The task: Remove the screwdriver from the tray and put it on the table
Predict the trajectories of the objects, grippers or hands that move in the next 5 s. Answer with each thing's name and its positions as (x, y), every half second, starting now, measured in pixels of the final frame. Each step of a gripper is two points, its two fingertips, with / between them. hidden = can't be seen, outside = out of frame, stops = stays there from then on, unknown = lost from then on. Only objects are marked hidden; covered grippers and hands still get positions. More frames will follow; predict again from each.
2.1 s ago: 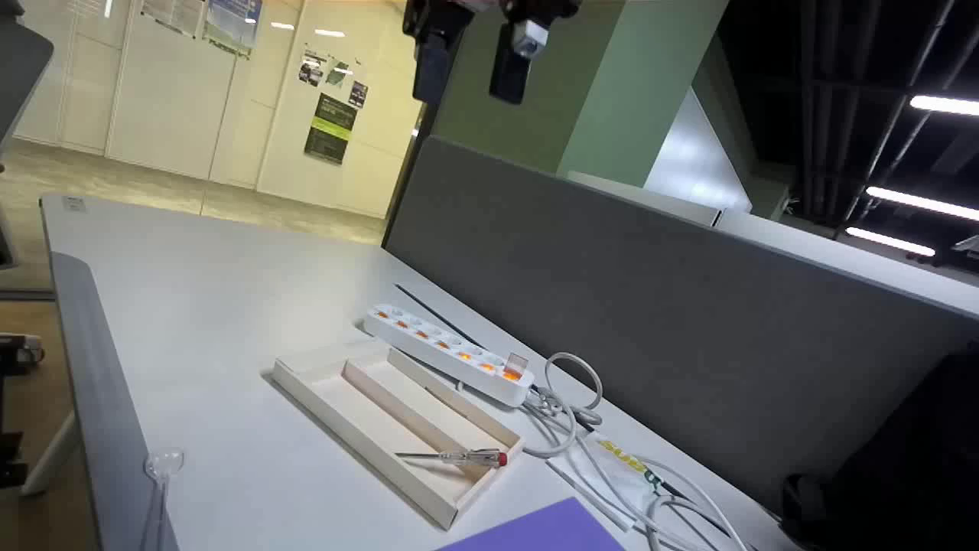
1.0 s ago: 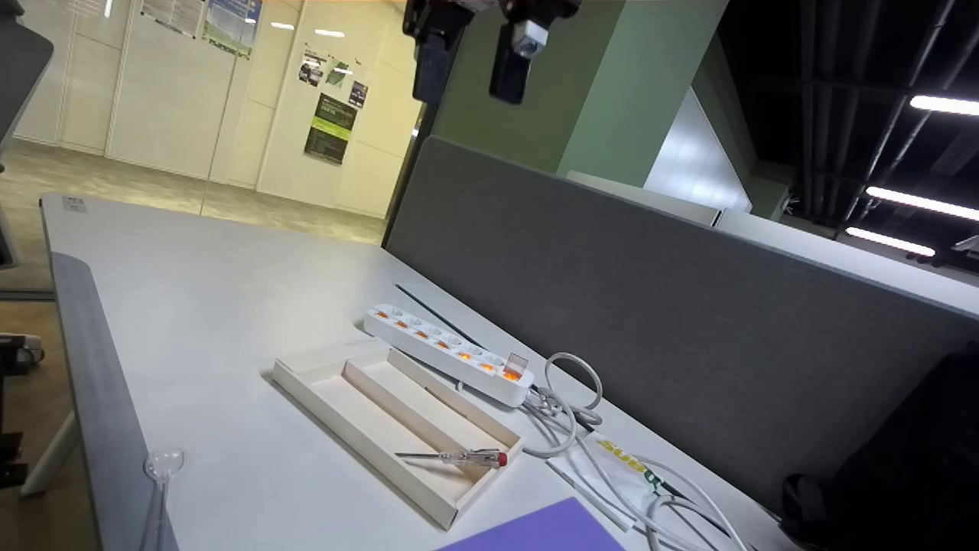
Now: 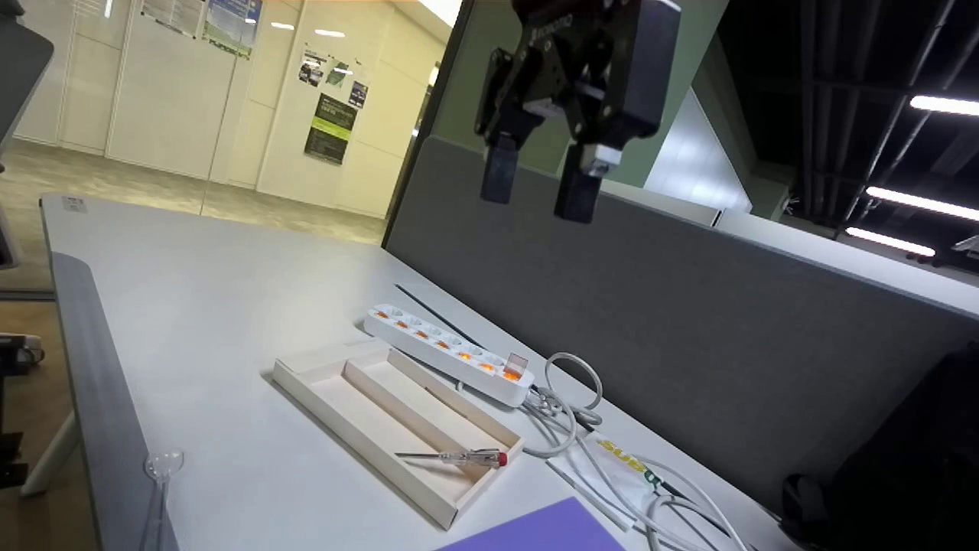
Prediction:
gripper: (573, 215)/(498, 199) (575, 294)/(509, 263) (556, 349)/(503, 312) (536, 379)/(491, 340) (533, 383)/(489, 344) (508, 421)/(470, 376) (532, 445)/(493, 400) (523, 450)/(488, 409) (500, 461)/(473, 423) (492, 466)/(482, 447) (499, 468)/(496, 459)

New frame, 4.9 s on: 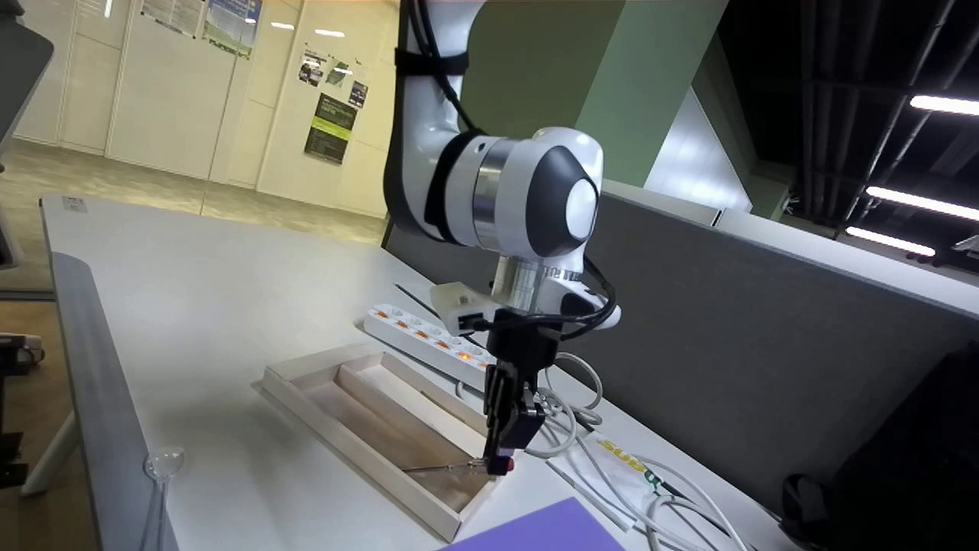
clear screwdriver with red cap: (460, 467) (516, 445) (565, 471) (546, 505) (516, 509) (517, 528) (520, 546) hidden hidden hidden hidden
gripper: (497, 470)/(493, 462) (548, 436)/(544, 428) (637, 484)/(633, 472) (582, 533)/(586, 518) (561, 544)/(566, 528) outside/(560, 546) outside outside outside outside outside

